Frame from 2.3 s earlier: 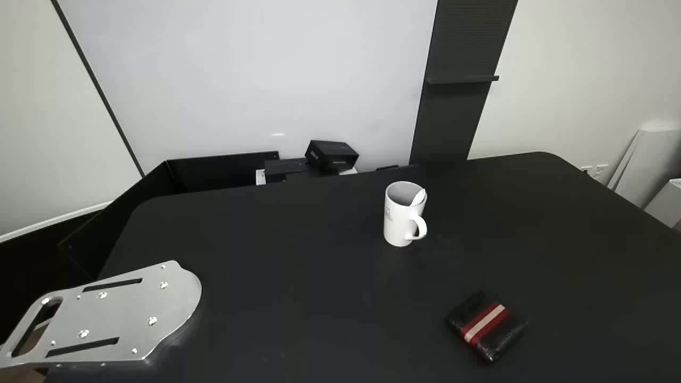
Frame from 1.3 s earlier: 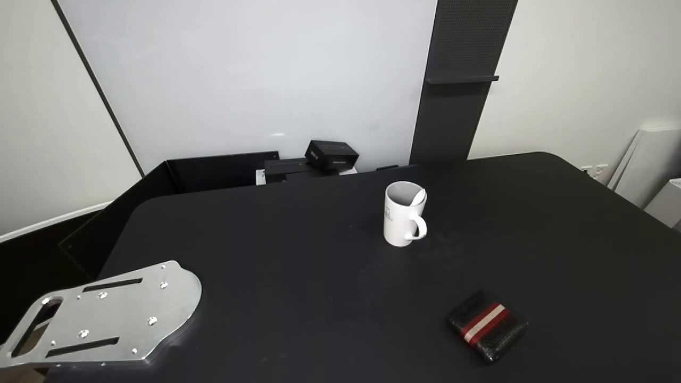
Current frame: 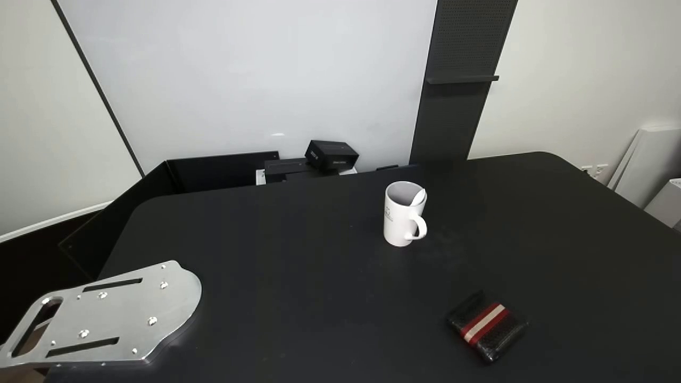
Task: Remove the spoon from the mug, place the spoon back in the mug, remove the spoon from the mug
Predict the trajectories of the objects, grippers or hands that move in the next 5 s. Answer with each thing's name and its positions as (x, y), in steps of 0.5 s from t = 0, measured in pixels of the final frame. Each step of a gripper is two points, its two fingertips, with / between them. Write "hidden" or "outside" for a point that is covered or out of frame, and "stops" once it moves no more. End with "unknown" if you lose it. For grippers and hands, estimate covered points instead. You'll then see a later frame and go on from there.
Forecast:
gripper: outside outside outside/(569, 2) (528, 27)/(472, 18) (486, 46)/(433, 34) (490, 53)/(437, 42) (492, 95)/(442, 85) (481, 135)/(434, 125) (471, 160)/(427, 151) (470, 164)/(426, 155) (469, 184)/(426, 177)

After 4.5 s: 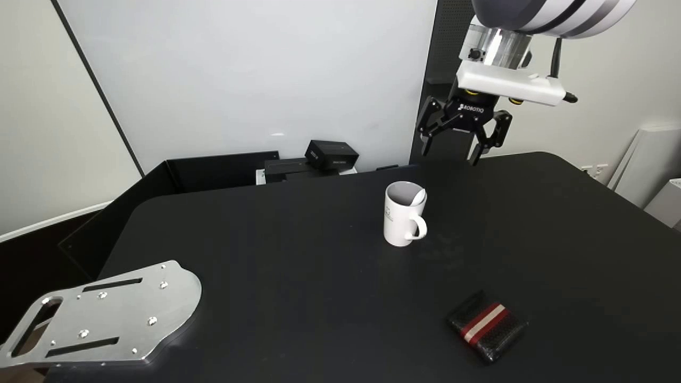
white plastic spoon: (408, 213) (408, 213) (408, 213) (408, 213) (407, 211) (406, 202) (408, 178) (416, 149) (425, 127) (422, 118) (421, 127)
gripper: (470, 163)/(426, 154) (469, 183)/(426, 176) (459, 190)/(417, 182) (441, 194)/(415, 189) (428, 193)/(423, 192) (426, 181)/(425, 181) (425, 156)/(424, 156) (438, 121)/(438, 121) (456, 97)/(455, 97) (453, 93)/(452, 93) (443, 102)/(443, 102)

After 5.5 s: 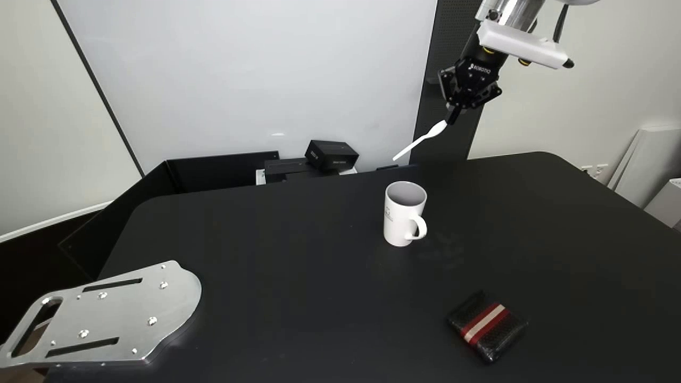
white plastic spoon: (421, 138) (424, 157) (428, 176) (428, 192) (428, 199) stops
gripper: (449, 123)/(449, 122) (449, 146)/(448, 146) (450, 167)/(450, 167) (456, 172)/(448, 170) (469, 160)/(442, 154) (466, 151)/(431, 142) (454, 161)/(425, 147) (453, 176)/(429, 159) (442, 187)/(421, 167) (447, 196)/(426, 176) (448, 207)/(426, 187)

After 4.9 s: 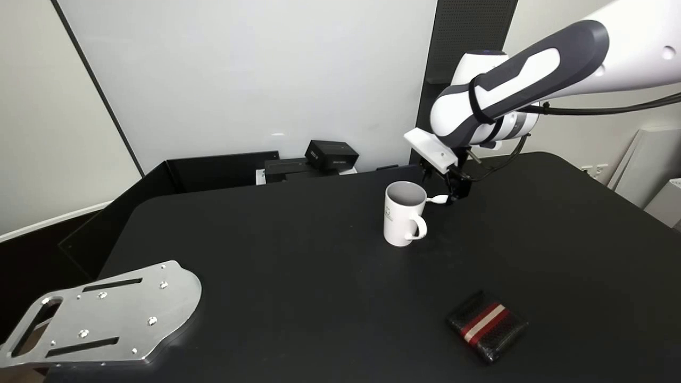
white plastic spoon: (428, 199) (428, 199) (428, 200) (428, 203) (429, 199) (427, 175) (429, 137) (422, 141) (415, 146) (411, 158) (413, 171)
gripper: (448, 204)/(426, 184) (446, 212)/(424, 192) (443, 214)/(422, 197) (435, 209)/(426, 203) (432, 203)/(431, 202) (435, 168)/(433, 168) (435, 129)/(433, 129) (428, 125)/(427, 125) (414, 139)/(413, 139) (409, 152)/(408, 152) (413, 164)/(411, 164)

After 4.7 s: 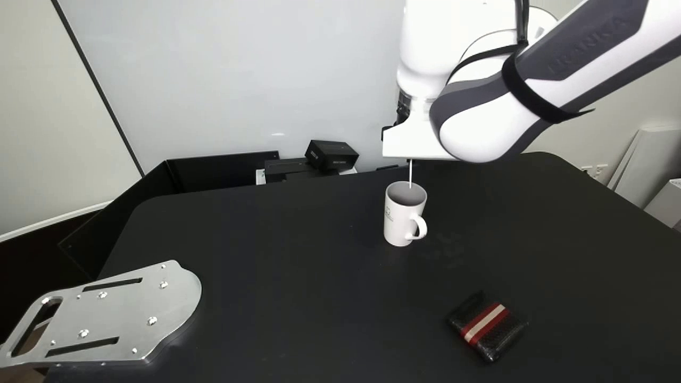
white plastic spoon: (411, 163) (416, 178) (420, 194) (423, 199) (413, 199) (408, 210) (399, 213) stops
gripper: (410, 158)/(409, 158) (416, 168)/(414, 168) (419, 177)/(418, 177) (422, 179)/(420, 179) (421, 177)/(416, 176) (433, 178)/(405, 175) (445, 175)/(400, 170) (471, 162)/(422, 160) (485, 156)/(434, 160) (465, 161)/(418, 168) (448, 168)/(404, 177)

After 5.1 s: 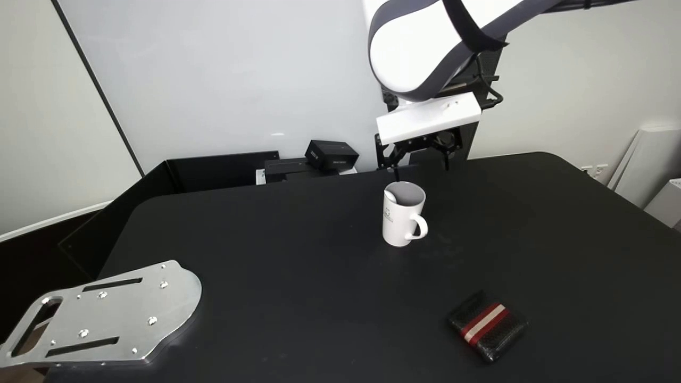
gripper: (443, 168)/(399, 178) (429, 168)/(387, 178) (424, 173)/(383, 184) (421, 176)/(380, 188) (422, 178)/(381, 190) (424, 178)/(383, 190) (426, 177)/(385, 189) (417, 184)/(397, 190) (410, 187)/(410, 187) (420, 185)/(406, 189) (425, 177)/(392, 188)

